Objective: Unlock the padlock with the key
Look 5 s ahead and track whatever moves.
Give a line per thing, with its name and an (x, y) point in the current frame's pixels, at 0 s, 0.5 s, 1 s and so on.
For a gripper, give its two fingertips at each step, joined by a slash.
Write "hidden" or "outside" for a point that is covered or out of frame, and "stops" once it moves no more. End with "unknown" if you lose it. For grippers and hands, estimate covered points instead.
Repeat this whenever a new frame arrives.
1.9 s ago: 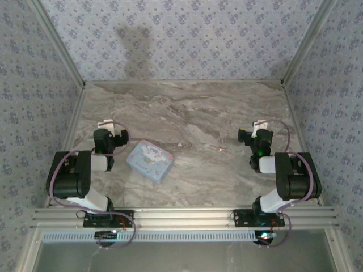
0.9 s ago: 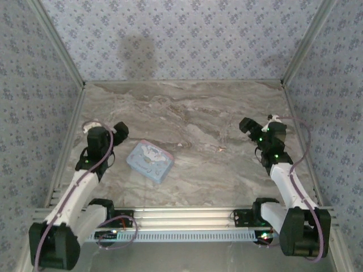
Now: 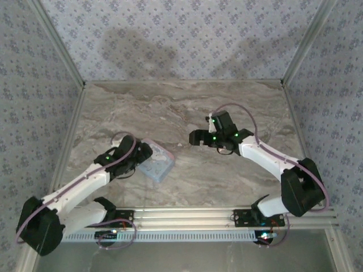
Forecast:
light blue cartoon tin box: (154, 160) (168, 149) (179, 144) (171, 140) (173, 139) (177, 137) (181, 135) stops
robot's left gripper: (132, 162)/(147, 151) (151, 141)/(167, 132) (170, 129)/(186, 123) (140, 139)/(156, 131) (146, 147)/(160, 138) (157, 134)/(172, 127) (163, 130)/(178, 124) (151, 138)/(166, 131) (145, 147)/(160, 139) (145, 150)/(159, 141) (144, 152)/(158, 143)
robot's right gripper: (191, 139)/(207, 141) (186, 148)/(201, 148) (179, 159)/(194, 158) (160, 157)/(174, 156) (179, 141)/(194, 141) (191, 130)/(206, 132) (211, 137)/(223, 139) (219, 146)/(226, 146) (215, 144)/(222, 145) (216, 148)/(222, 148) (219, 149)/(219, 149)

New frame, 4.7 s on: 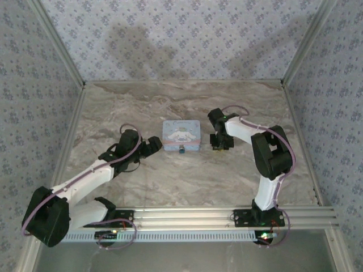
small metal keys on a ring: (221, 150) hidden hidden hidden hidden hidden (189, 133) (195, 113) stops
robot's left gripper: (144, 151)/(159, 143) (144, 152)/(158, 143) (150, 143)/(165, 137) (155, 115)/(168, 110) (162, 115)/(172, 112) (170, 125)/(178, 123) (168, 126)/(176, 125) (168, 121)/(176, 120) (183, 123)/(191, 130) (190, 119)/(198, 128) (192, 119)/(199, 126)
robot's right gripper: (217, 149)/(222, 149) (219, 149)/(219, 149) (219, 133)/(219, 134) (199, 131)/(199, 130) (193, 131)/(193, 131) (184, 151)/(184, 151) (190, 130)/(190, 130) (197, 112)/(197, 112) (200, 113)/(200, 113) stops

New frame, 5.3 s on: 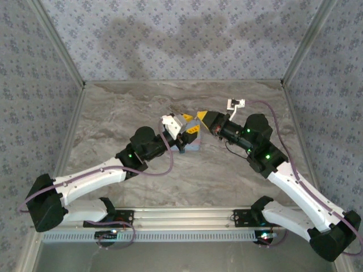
small metal keys on a ring: (196, 116) (197, 116) (198, 117) (200, 117) (199, 121) (197, 135) (197, 145) (196, 147) stops
robot's left gripper: (193, 118)/(199, 126) (197, 118)/(198, 120) (197, 117)/(200, 121) (199, 119)/(199, 120) (194, 118)/(194, 119) (192, 142)/(192, 142) (194, 150)/(194, 150) (194, 152)/(194, 152) stops
robot's right gripper: (199, 115)/(199, 115) (199, 115)/(200, 116) (201, 115)/(201, 116) (202, 115)/(202, 115) (226, 118)/(229, 121) (218, 131)/(222, 131) (198, 145)/(202, 142) (198, 143)/(202, 140) (197, 142)/(201, 139) (195, 143)/(198, 141) (195, 146)/(196, 144)

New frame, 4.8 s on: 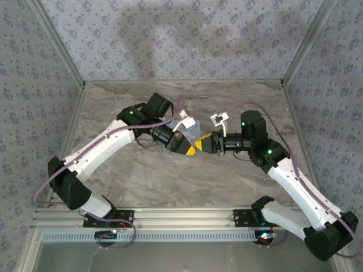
small metal keys on a ring: (196, 149) (196, 150) (199, 137) (201, 128) (200, 126) (200, 123) (200, 121) (200, 121) (197, 121) (191, 121) (194, 121)
robot's left gripper: (194, 153)/(194, 153) (193, 154)/(193, 154) (180, 133)/(185, 135) (181, 118)/(186, 117) (190, 120)/(193, 113) (201, 123)/(203, 115) (202, 122)/(204, 117) (203, 119)/(203, 118) (196, 115)/(196, 114) (191, 114)/(191, 114) (197, 111)/(197, 111)
robot's right gripper: (195, 144)/(196, 143) (196, 146)/(196, 145) (205, 131)/(205, 131) (202, 126)/(202, 126) (198, 126)/(199, 126) (200, 124)/(200, 123) (202, 123)/(202, 122) (200, 125)/(200, 125) (201, 135)/(211, 126) (208, 120)/(215, 119) (201, 116)/(202, 116)

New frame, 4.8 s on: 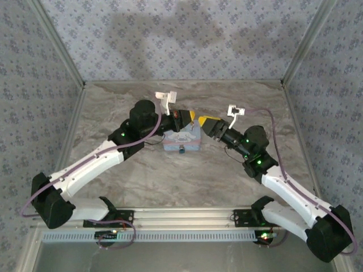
robot's left gripper: (194, 114)/(194, 114) (198, 107)/(198, 107) (198, 107)/(198, 107) (199, 107)/(199, 107) (197, 109)/(197, 109) (196, 107)/(197, 107) (197, 106)/(197, 107) (197, 107)/(197, 107) (193, 110)/(197, 110) (192, 111)/(195, 110) (197, 116)/(197, 116)
robot's right gripper: (200, 118)/(203, 118) (201, 115)/(201, 115) (197, 117)/(197, 117) (197, 116)/(197, 116) (197, 117)/(197, 116) (196, 117)/(196, 116) (196, 117)/(196, 116) (198, 117)/(198, 117) (197, 117)/(197, 117) (198, 121)/(198, 121) (197, 122)/(198, 122)

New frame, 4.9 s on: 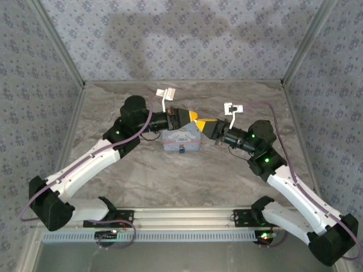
small metal keys on a ring: (196, 122) (196, 121) (196, 120) (195, 120) (195, 120) (196, 120) (194, 126) (183, 143) hidden hidden hidden
robot's left gripper: (196, 116)/(197, 115) (196, 113)/(196, 113) (196, 113)/(196, 113) (196, 112)/(196, 112) (195, 112)/(195, 112) (196, 113)/(196, 113) (186, 116)/(193, 115) (165, 151)/(180, 150) (168, 153)/(184, 154) (166, 141)/(182, 141) (175, 143)/(189, 145)
robot's right gripper: (197, 122)/(197, 122) (201, 121)/(203, 119) (196, 120)/(198, 119) (196, 120)/(197, 119) (196, 119)/(196, 119) (198, 119)/(198, 119) (203, 121)/(203, 121) (212, 118)/(213, 118) (206, 112)/(206, 112) (202, 107)/(203, 107) (201, 107)/(201, 107)

